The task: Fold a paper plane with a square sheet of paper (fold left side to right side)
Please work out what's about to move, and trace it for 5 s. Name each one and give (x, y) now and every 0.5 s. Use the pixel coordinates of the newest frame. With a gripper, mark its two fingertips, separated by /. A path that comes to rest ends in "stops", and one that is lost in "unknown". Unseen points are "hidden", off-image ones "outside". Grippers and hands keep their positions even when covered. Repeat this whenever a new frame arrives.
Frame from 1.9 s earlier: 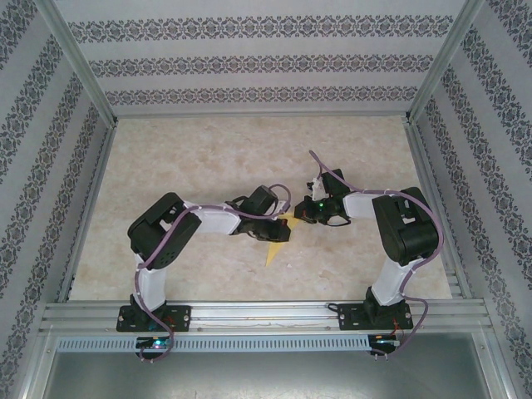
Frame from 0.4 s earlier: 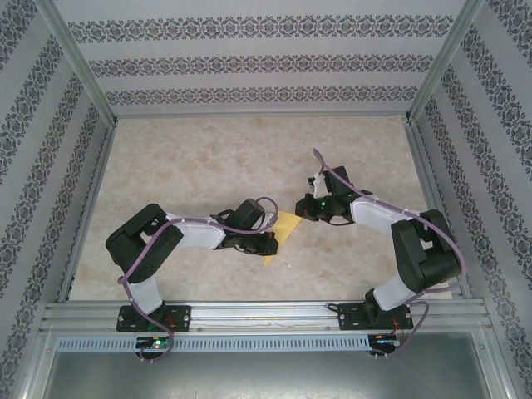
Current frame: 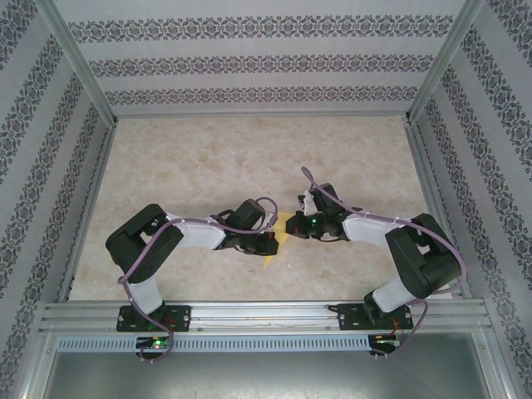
robot's left gripper: (277, 252)/(277, 252) (277, 252)/(277, 252) (277, 252)/(277, 252) (277, 252)/(277, 252) (276, 232)/(279, 232) (252, 218)/(264, 222) (234, 212)/(255, 217) (217, 214)/(242, 218) (203, 217)/(229, 222) (199, 221)/(225, 227) (198, 221)/(225, 227)
robot's right gripper: (285, 230)/(285, 230) (283, 234)/(283, 234) (290, 226)/(290, 226) (297, 216)/(298, 216) (306, 202)/(317, 205) (311, 210)/(335, 219) (307, 223)/(334, 234) (288, 222)/(318, 230) (270, 224)/(295, 230) (271, 226)/(286, 231) (277, 232)/(282, 234)

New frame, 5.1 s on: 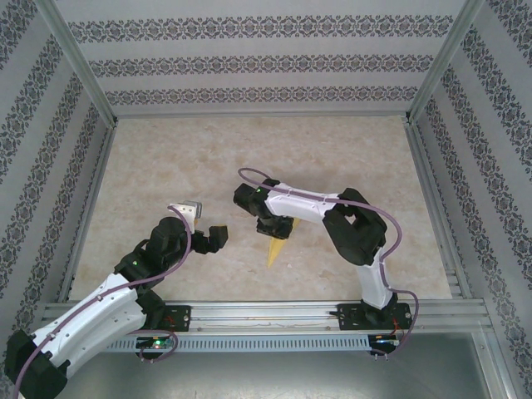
yellow folded paper: (283, 232) (276, 227) (269, 222) (262, 218) stops
robot's left gripper: (197, 220)/(224, 227) (187, 218)/(215, 219) (183, 219)/(209, 215) (186, 220)/(212, 215) (188, 221)/(213, 216) (186, 218)/(211, 213) (178, 212)/(205, 209) stops
robot's right gripper: (280, 234)/(282, 235) (288, 221)/(288, 221) (275, 214)/(275, 214) (269, 217)/(269, 217) (267, 216)/(272, 219) (273, 211)/(289, 214) (262, 221)/(286, 219) (256, 226)/(270, 225) (261, 229)/(267, 228) stops

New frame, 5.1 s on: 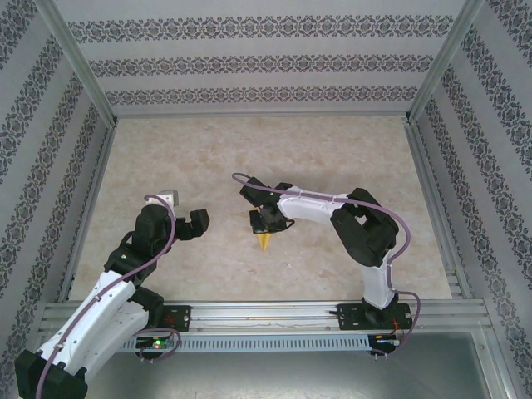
yellow folded paper: (263, 219) (265, 214) (279, 188) (282, 184) stops
robot's right gripper: (262, 230)/(265, 230) (267, 224)/(267, 224) (281, 193)/(281, 193) (282, 193)/(282, 193) (281, 195)/(282, 195) (281, 196)/(282, 196) (278, 195)/(284, 195) (278, 195)/(286, 195) (279, 194)/(287, 194) stops

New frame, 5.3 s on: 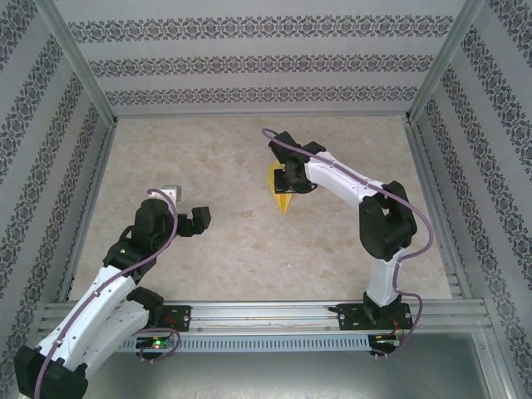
robot's left gripper: (176, 209)/(205, 209) (168, 206)/(198, 204) (161, 202)/(192, 200) (154, 199)/(187, 198) (153, 198)/(186, 197) (149, 199)/(181, 198) (145, 204)/(177, 201) (138, 209)/(169, 204) (146, 199)/(176, 197) (154, 188)/(184, 187) (161, 196)/(189, 197)
robot's right gripper: (282, 190)/(294, 189) (294, 196)/(317, 196) (319, 199)/(350, 199) (353, 198)/(384, 203) (359, 207)/(389, 213) (350, 195)/(379, 199) (344, 187)/(372, 188) (347, 180)/(375, 181) stops

